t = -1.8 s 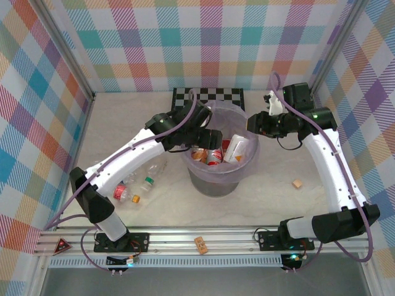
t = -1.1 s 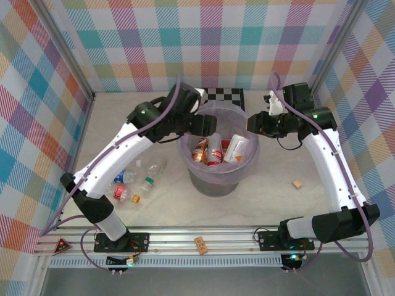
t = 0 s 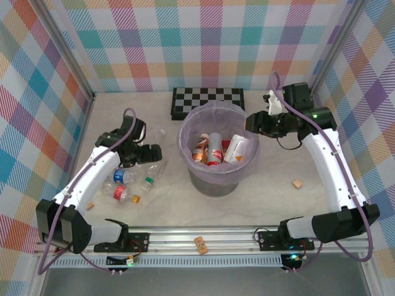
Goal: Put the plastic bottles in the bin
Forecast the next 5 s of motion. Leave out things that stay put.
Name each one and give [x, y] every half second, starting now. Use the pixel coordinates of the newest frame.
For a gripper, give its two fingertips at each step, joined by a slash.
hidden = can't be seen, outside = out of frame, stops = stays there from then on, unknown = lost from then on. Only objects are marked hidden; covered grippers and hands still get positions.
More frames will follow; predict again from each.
clear bottle with green label: [153, 173] [153, 173] [154, 172] [154, 171] [166, 153] [181, 133] [196, 112] [209, 129] [213, 140] [213, 143] [213, 143]
robot's left gripper: [136, 160]/[156, 156] [141, 172]/[162, 169] [147, 172]/[162, 170] [149, 171]/[161, 170] [148, 149]/[159, 147] [145, 128]/[156, 125] [188, 115]/[198, 114] [205, 132]/[215, 132] [204, 138]/[214, 138] [201, 143]/[217, 144] [197, 130]/[217, 133]
robot's right gripper: [245, 126]/[254, 129] [245, 127]/[254, 129] [250, 124]/[260, 126] [255, 133]/[265, 135] [254, 132]/[264, 134] [252, 135]/[259, 137] [251, 135]/[257, 137] stops

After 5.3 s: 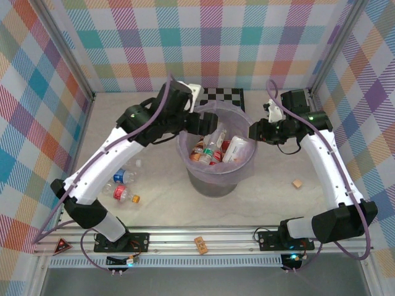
clear unlabelled bottle with white cap: [151, 142] [151, 142] [151, 142] [151, 142] [149, 142] [169, 131] [189, 120] [210, 115] [221, 130] [218, 141] [217, 149]
robot's left gripper: [190, 115]/[213, 120] [132, 113]/[155, 110] [135, 140]/[155, 140] [140, 149]/[157, 149] [144, 149]/[154, 149] [142, 141]/[153, 140] [157, 115]/[165, 114] [209, 127]/[216, 126] [214, 145]/[223, 144] [210, 141]/[226, 141] [218, 144]/[225, 144]
robot's right gripper: [249, 135]/[256, 137] [249, 135]/[255, 137] [248, 135]/[255, 137] [248, 135]/[255, 137] [248, 135]/[255, 137] [247, 134]/[253, 136] [246, 132]/[253, 134] [246, 132]/[252, 134] [246, 132]/[252, 134] [247, 124]/[255, 126] [247, 124]/[254, 126]

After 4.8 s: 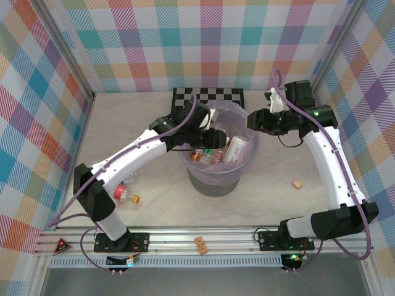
clear bottle with red and white label: hidden hidden [118, 162] [118, 162] [118, 162] [118, 162] [118, 162] [119, 161] [120, 160] [124, 153] [138, 127]
Pepsi bottle with blue cap: [119, 176] [119, 176] [119, 176] [119, 176] [119, 176] [119, 176] [119, 176] [119, 180] [119, 184] stops
bottle with red label and yellow cap: [120, 193] [120, 193] [120, 193] [120, 193] [120, 193] [120, 193] [120, 194] [118, 200] [117, 209] [115, 221] [114, 223]
robot's left gripper: [216, 143]/[225, 143] [217, 144]/[225, 144] [206, 137]/[225, 138] [159, 118]/[182, 114] [115, 142]/[133, 129] [108, 162]/[121, 146] [111, 169]/[122, 153] [111, 166]/[122, 151] [119, 169]/[130, 156] [127, 163]/[136, 155] [133, 128]/[144, 121]

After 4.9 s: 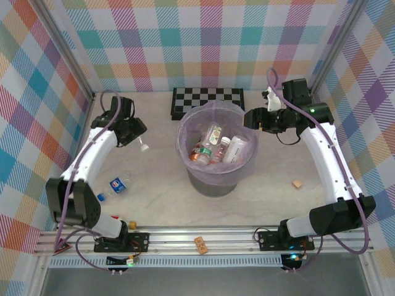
clear bottle with red and white label: [130, 131] [171, 110] [189, 112] [201, 120] [212, 128] [212, 138] stops
robot's left gripper: [131, 137]/[141, 130] [168, 115]/[181, 113] [203, 130]/[215, 129] [200, 135]/[221, 135] [200, 129]/[219, 130] [210, 124]/[225, 125] [211, 128]/[221, 130] [200, 119]/[223, 124] [127, 114]/[152, 106] [109, 172]/[125, 152] [115, 191]/[121, 168]
robot's right gripper: [243, 123]/[255, 125] [243, 123]/[254, 126] [243, 123]/[254, 126] [243, 123]/[254, 126] [243, 123]/[254, 126] [244, 119]/[254, 122] [243, 113]/[253, 115] stops

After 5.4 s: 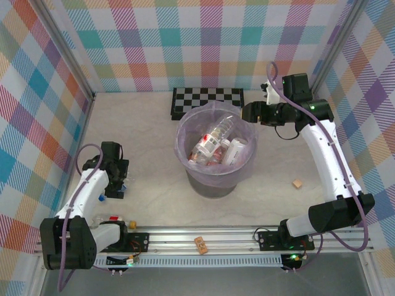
Pepsi bottle with blue cap: [117, 186] [115, 185] [114, 183] hidden [146, 91] [182, 109] [194, 118] [196, 127] [197, 134] [198, 139] [197, 141]
robot's left gripper: [120, 192]/[123, 170] [124, 189]/[126, 173] [125, 187]/[127, 173] [119, 166]/[125, 154] [140, 115]/[152, 110] [182, 122]/[194, 126] [186, 132]/[198, 138] [188, 125]/[205, 136] [197, 119]/[204, 122] [199, 133]/[204, 135] [196, 119]/[209, 124]

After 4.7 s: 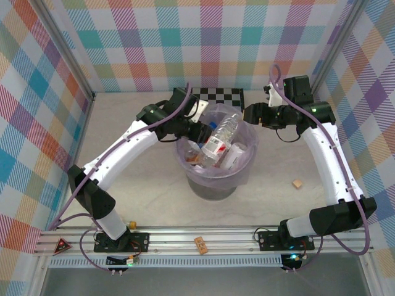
bottle with red label and yellow cap: [114, 223] [114, 223] [114, 223] [114, 223] [114, 223] [117, 218] [119, 213] [122, 208] [129, 199] [129, 173] [125, 131]
robot's left gripper: [197, 131]/[208, 135] [191, 113]/[206, 119] [147, 116]/[164, 116] [116, 166]/[133, 158] [102, 209]/[117, 189] [98, 221]/[107, 200] [102, 225]/[110, 206] [108, 222]/[117, 204] [124, 203]/[127, 198] [123, 177]/[127, 171] [128, 117]/[136, 113]
robot's right gripper: [243, 117]/[255, 120] [243, 117]/[255, 120] [243, 117]/[255, 119] [242, 114]/[254, 116] [238, 111]/[249, 114] [238, 112]/[248, 114] [239, 110]/[250, 112] [241, 110]/[252, 112] [242, 110]/[253, 112] [245, 109]/[255, 112] [251, 107]/[262, 110]

